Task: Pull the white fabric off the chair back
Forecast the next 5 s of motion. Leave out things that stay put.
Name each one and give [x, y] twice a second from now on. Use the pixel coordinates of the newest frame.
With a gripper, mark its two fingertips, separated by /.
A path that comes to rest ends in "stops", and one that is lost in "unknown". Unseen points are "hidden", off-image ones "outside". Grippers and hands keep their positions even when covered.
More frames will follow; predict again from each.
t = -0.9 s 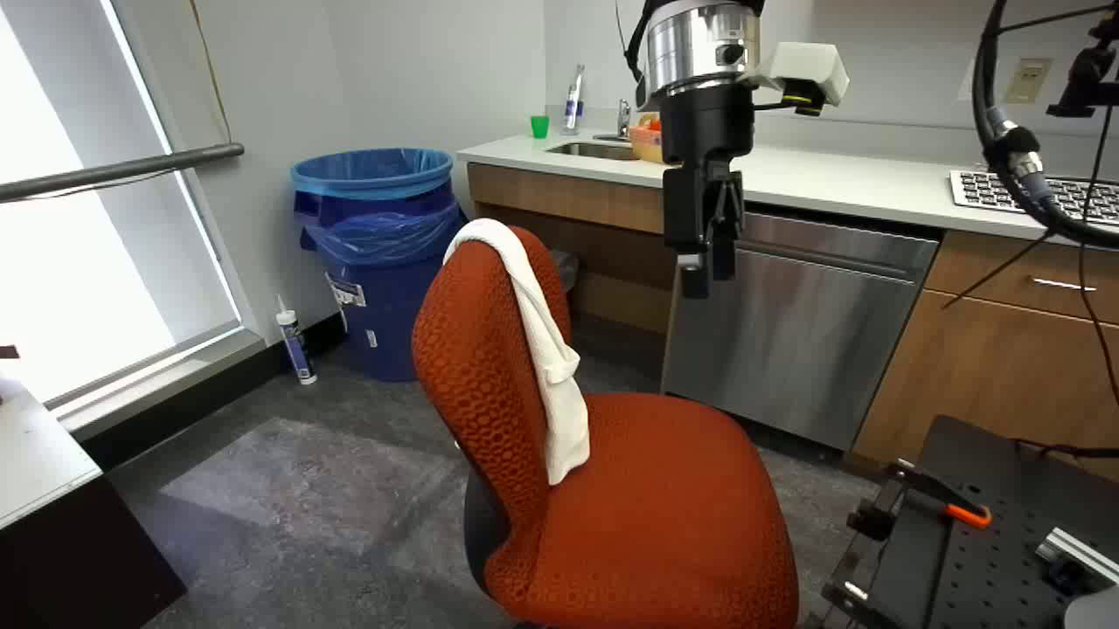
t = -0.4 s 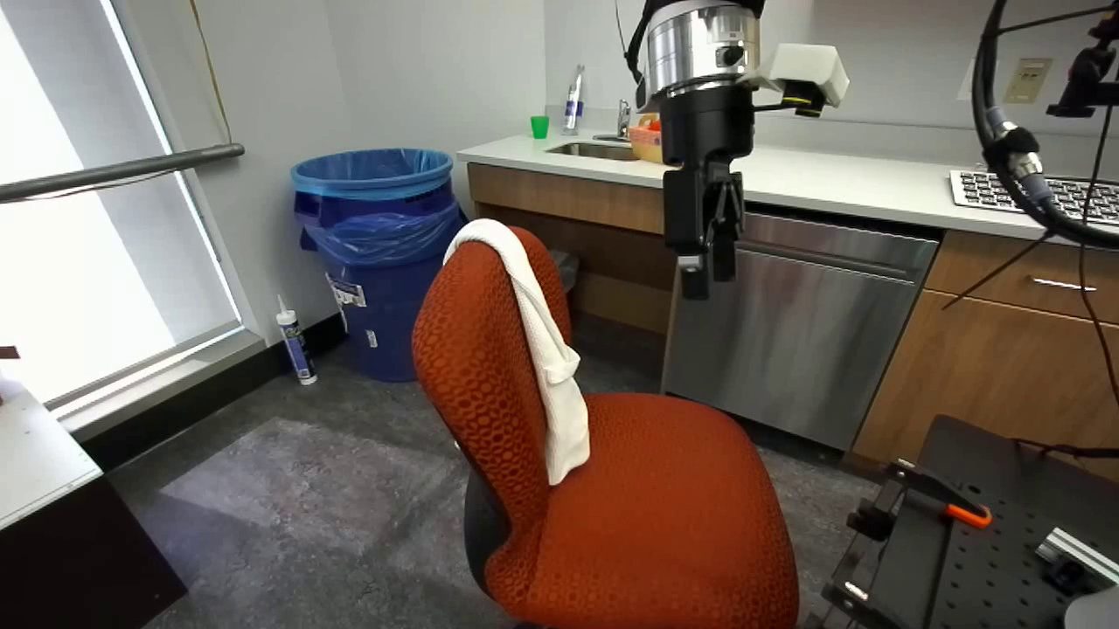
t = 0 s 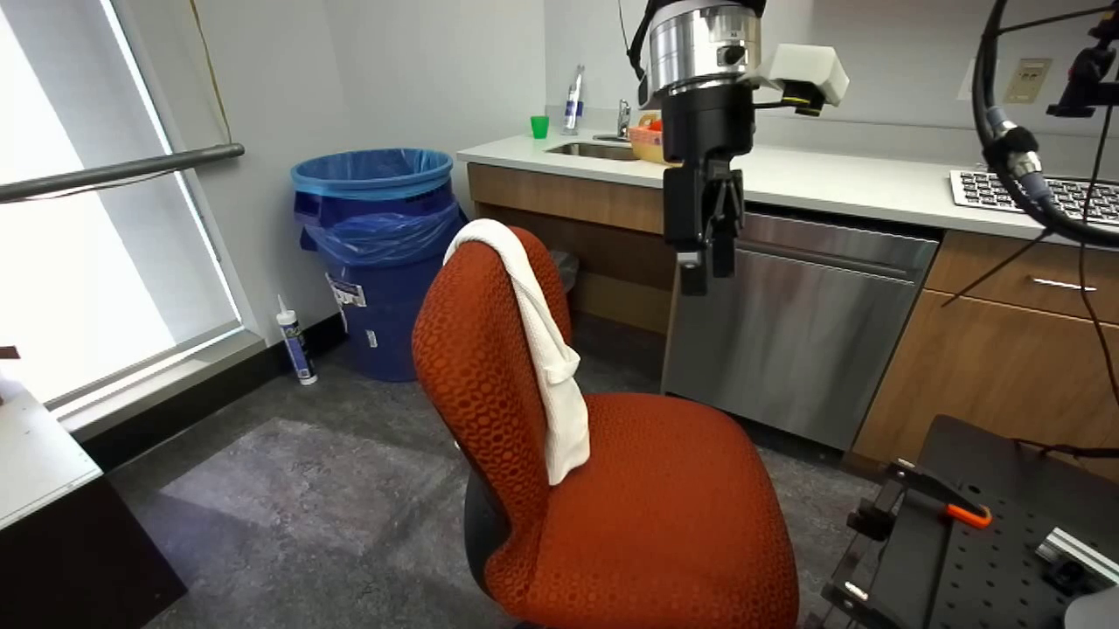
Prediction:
white fabric: [542, 346] [542, 346] [542, 346] [542, 346] [542, 346] [543, 346] [546, 345] [554, 351] [569, 366] [578, 375] [576, 380]
gripper: [724, 274]/[697, 292] [664, 267]/[629, 286] [618, 239]/[584, 261] [583, 222]/[549, 244] [555, 252]/[522, 275] [531, 269]/[505, 289] [525, 275]/[520, 279] [543, 288]/[543, 288] [581, 368]/[581, 368] [636, 451]/[636, 451] [667, 496]/[667, 496]

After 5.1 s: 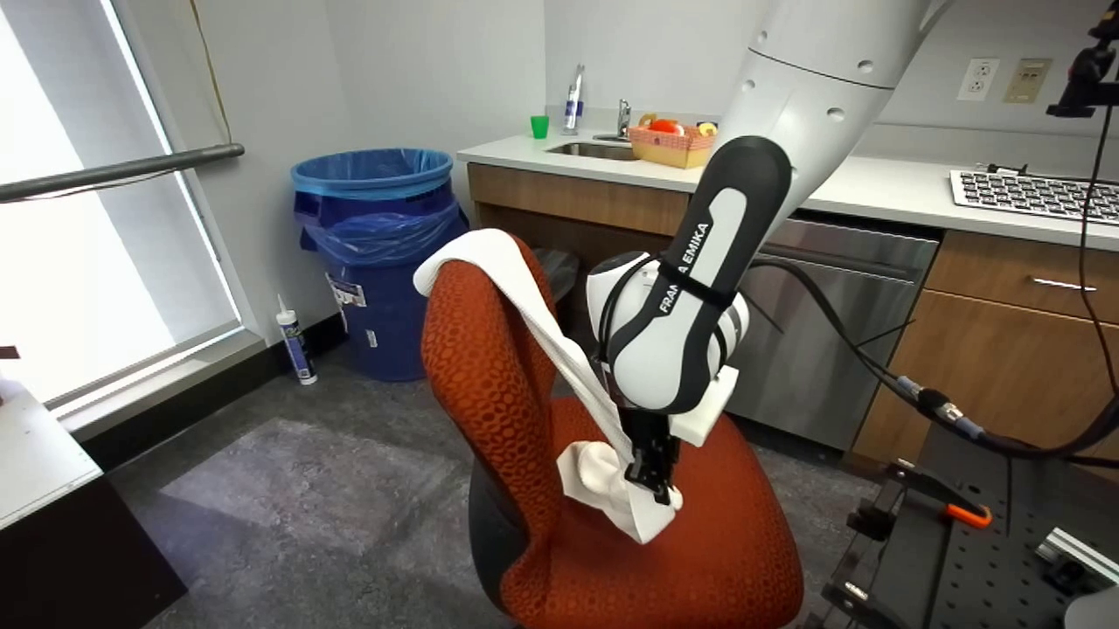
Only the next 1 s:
gripper: [665, 495]/[665, 495] [657, 477]/[656, 478] [659, 444]/[640, 469]

